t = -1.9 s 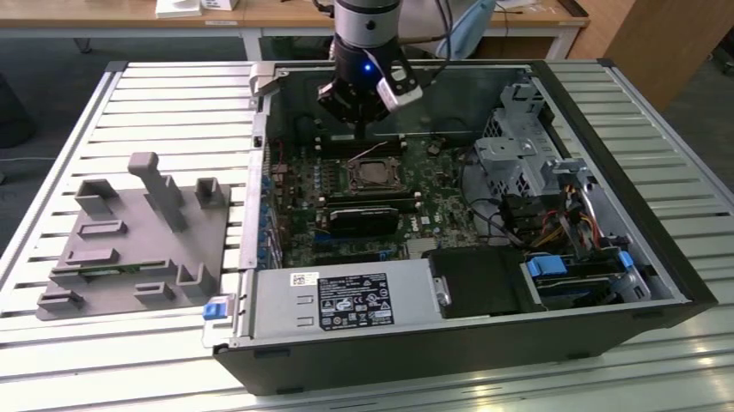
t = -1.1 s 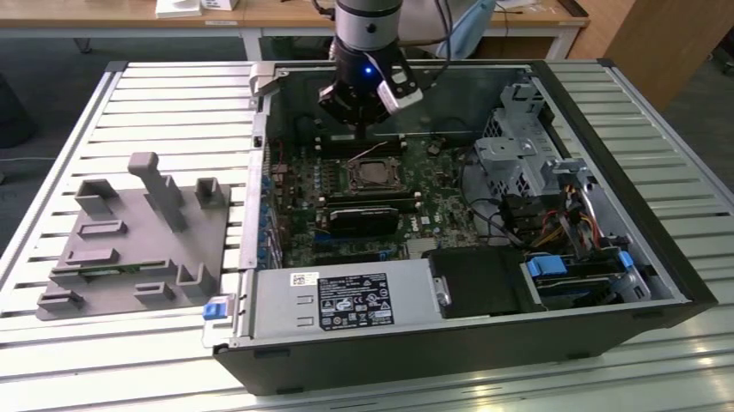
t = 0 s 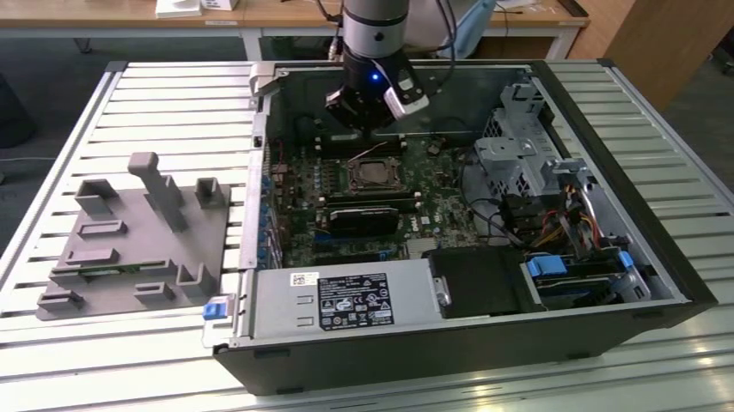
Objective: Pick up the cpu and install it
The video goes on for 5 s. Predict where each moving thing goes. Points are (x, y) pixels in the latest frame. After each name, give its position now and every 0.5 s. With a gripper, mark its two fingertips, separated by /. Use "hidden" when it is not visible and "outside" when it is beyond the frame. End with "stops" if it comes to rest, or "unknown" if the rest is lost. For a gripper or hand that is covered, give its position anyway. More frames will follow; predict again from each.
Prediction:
gripper: (364, 155)/(364, 155) (367, 156)/(367, 156) (369, 156)/(368, 156) (370, 157)/(370, 157) (373, 157)/(373, 157) (376, 158)/(376, 159) (377, 161)/(377, 161) stops

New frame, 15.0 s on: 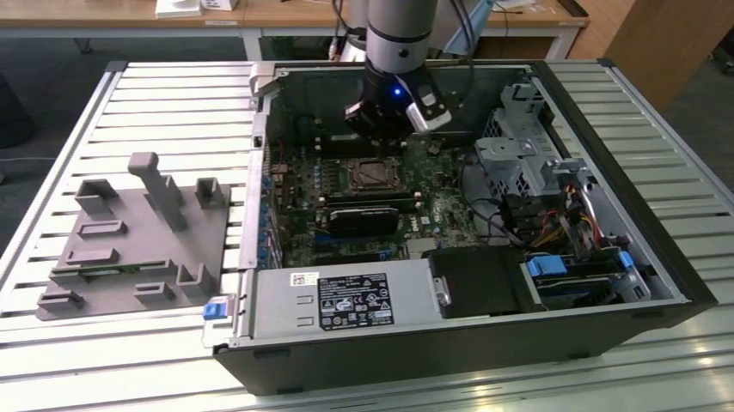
gripper: (382, 166)/(381, 166) (382, 161)/(382, 161) (383, 162)/(383, 162) (384, 165)/(383, 165) (384, 168)/(384, 168) (384, 170)/(384, 170) (385, 172)/(385, 172) (386, 176)/(386, 176) (387, 181)/(387, 181) (388, 184)/(387, 184) (389, 188)/(388, 188)

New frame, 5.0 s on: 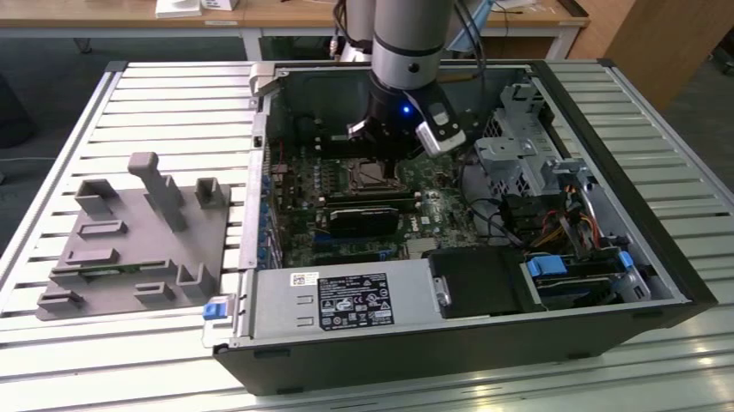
gripper: (389, 188)/(388, 188) (386, 190)/(386, 190) (386, 192)/(385, 192) (384, 193)/(383, 193) (377, 195)/(377, 195) (373, 197)/(373, 197) (372, 200)/(372, 200) (372, 200)/(371, 200) (369, 203)/(369, 203) (364, 203)/(364, 203) (363, 202)/(363, 202)

